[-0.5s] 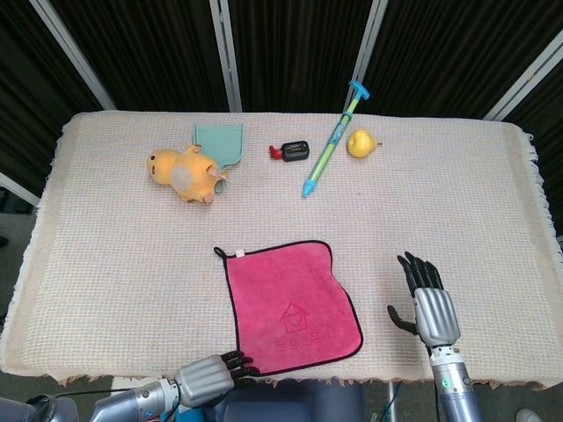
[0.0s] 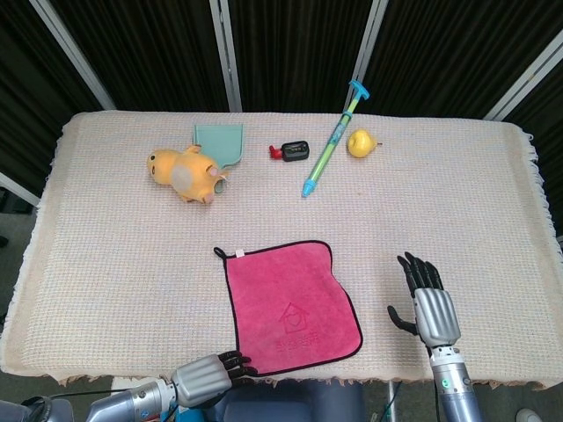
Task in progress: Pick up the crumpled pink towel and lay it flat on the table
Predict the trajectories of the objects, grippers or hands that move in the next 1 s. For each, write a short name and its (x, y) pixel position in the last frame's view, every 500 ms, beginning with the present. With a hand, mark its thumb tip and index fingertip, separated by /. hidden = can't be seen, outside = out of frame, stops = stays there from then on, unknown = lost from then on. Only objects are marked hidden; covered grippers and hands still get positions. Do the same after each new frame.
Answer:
left robot hand: (223, 395)/(255, 382) (211, 370)/(238, 334) (148, 331)/(149, 275)
right robot hand: (389, 306)/(398, 256) (396, 304)/(403, 255) (418, 304)/(430, 255)

